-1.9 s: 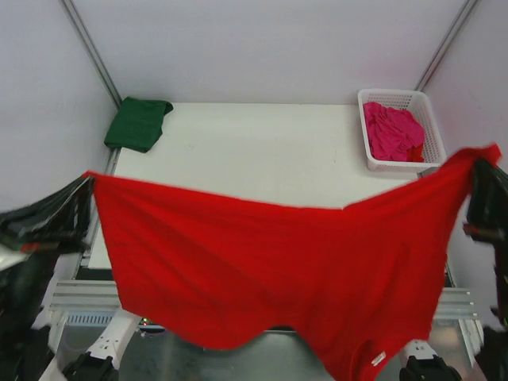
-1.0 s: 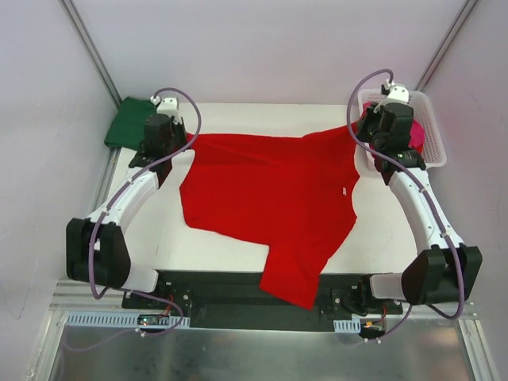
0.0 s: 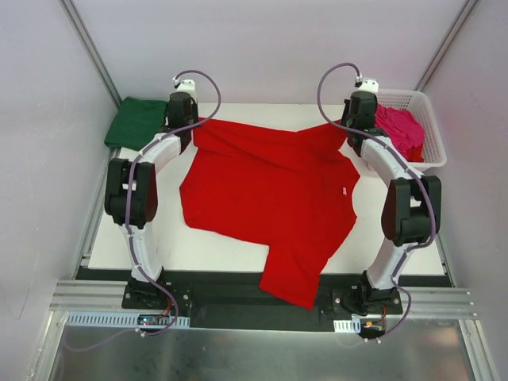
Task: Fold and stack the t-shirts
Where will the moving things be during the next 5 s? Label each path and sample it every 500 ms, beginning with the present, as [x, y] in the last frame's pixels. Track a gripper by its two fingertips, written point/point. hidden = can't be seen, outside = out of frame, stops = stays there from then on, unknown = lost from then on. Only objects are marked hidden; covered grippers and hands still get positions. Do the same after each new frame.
robot's left gripper: [191, 114]/[191, 114] [195, 107]/[195, 107] [183, 103]/[206, 104] [178, 117]/[203, 119] [193, 140]/[221, 144] [205, 177]/[213, 179] [217, 177]/[217, 177] [218, 180]/[218, 180] [215, 186]/[216, 186] [216, 190]/[216, 190] [219, 189]/[220, 189]
robot's right gripper: [350, 117]/[350, 117] [345, 111]/[345, 111] [336, 97]/[351, 96] [327, 108]/[350, 104] [316, 130]/[344, 133] [320, 186]/[322, 186] [319, 195]/[319, 195] [322, 184]/[322, 184] [318, 178]/[318, 178] [317, 176]/[317, 176] [318, 172]/[318, 172]

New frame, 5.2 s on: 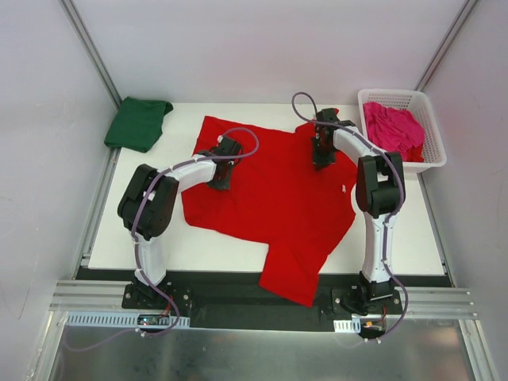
red t-shirt: [276, 191] [276, 192] [275, 193] [275, 193] [275, 194] [275, 194] [270, 189] [270, 184] stops
robot's left gripper: [220, 189]/[220, 189] [216, 196]/[217, 196] [215, 200]/[215, 200] [215, 200]/[215, 200] [215, 202]/[216, 202] [215, 202]/[215, 202] [215, 203]/[215, 203] [211, 188]/[211, 188] [206, 186]/[207, 186] [196, 181]/[208, 181] [187, 205]/[199, 205]
robot's right gripper: [317, 169]/[317, 169] [317, 163]/[317, 163] [317, 155]/[317, 155] [318, 155]/[318, 155] [318, 153]/[318, 153] [310, 184]/[310, 184] [306, 172]/[306, 172] [307, 170]/[307, 170] [310, 174]/[310, 174] [309, 172]/[321, 172] [302, 204]/[317, 203]

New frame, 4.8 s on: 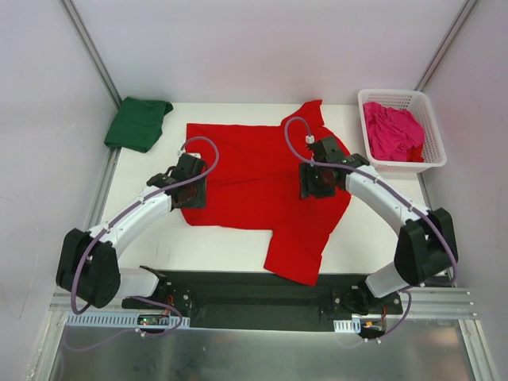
robot's right gripper: [301, 197]/[316, 196] [302, 219]/[318, 218] [307, 247]/[325, 249] [305, 264]/[324, 267] [308, 274]/[326, 279] [312, 278]/[319, 280] [315, 279]/[315, 279] stops

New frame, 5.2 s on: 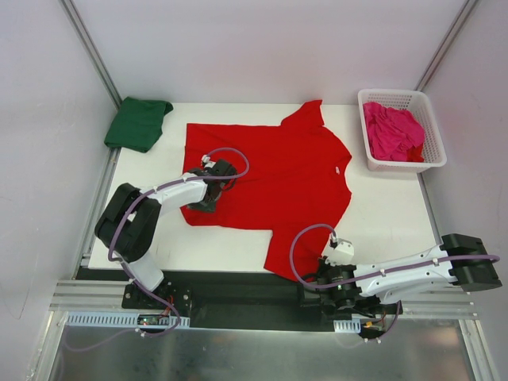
robot's left gripper: [192, 207]/[201, 209] [195, 208]/[198, 209] [196, 209]/[197, 210] [193, 208]/[201, 211] [195, 208]/[200, 210] [195, 210]/[195, 211] [193, 202]/[193, 202] [185, 191]/[186, 192] [175, 192]/[175, 192] stops
robot's right gripper: [316, 279]/[316, 279] [317, 279]/[317, 279] [317, 279]/[317, 279] [317, 279]/[317, 279] [317, 279]/[317, 279] [318, 278]/[318, 278] [317, 269]/[317, 269] [321, 245]/[321, 245] [347, 211]/[347, 211] [351, 191]/[351, 191] [333, 227]/[346, 230]

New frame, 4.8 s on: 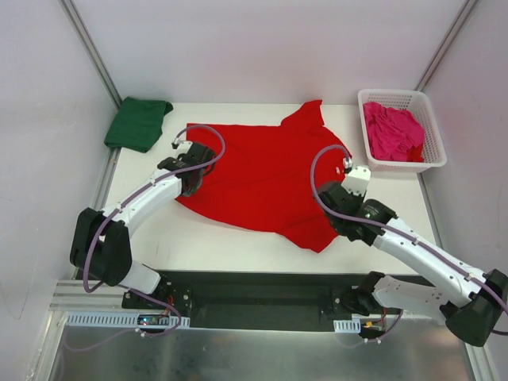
red t-shirt: [270, 177] [266, 176] [263, 175] [261, 175] stops
robot's left gripper: [173, 191]/[173, 191] [163, 189]/[163, 189] [155, 182]/[156, 182] [154, 182]/[154, 182] stops
robot's right gripper: [336, 205]/[346, 207] [332, 234]/[344, 238] [329, 239]/[342, 243] [318, 239]/[330, 242] [316, 238]/[329, 241] [320, 231]/[332, 235] [315, 227]/[327, 230] [312, 225]/[322, 227] [317, 225]/[327, 228] [316, 229]/[327, 231] [313, 228]/[324, 230]

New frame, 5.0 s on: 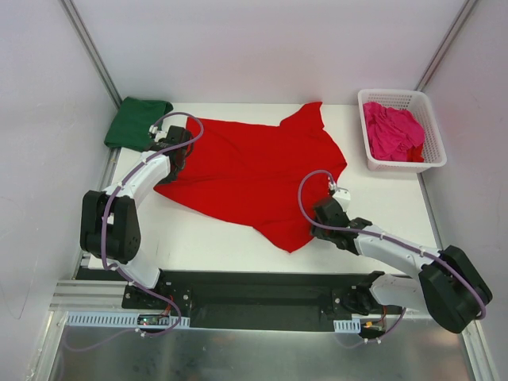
red t-shirt: [259, 173] [259, 173] [260, 174] [261, 168] [262, 163] [262, 160] [265, 160] [264, 163] [263, 167] stops
robot's left gripper: [151, 183]/[151, 183] [151, 183]/[151, 183] [153, 184]/[154, 184] [154, 182]/[154, 182] [156, 172]/[156, 172] [160, 173]/[160, 173] [158, 176]/[158, 176] [154, 186]/[155, 186] [153, 190]/[154, 190] [156, 179]/[156, 179] [161, 174]/[161, 174]
robot's right gripper: [313, 228]/[324, 230] [316, 228]/[316, 228] [327, 217]/[327, 217] [338, 200]/[338, 200] [340, 181]/[340, 181] [344, 158]/[344, 158] [351, 169]/[351, 169] [360, 186]/[360, 186] [361, 190]/[361, 190] [348, 175]/[348, 175] [340, 166]/[340, 166]

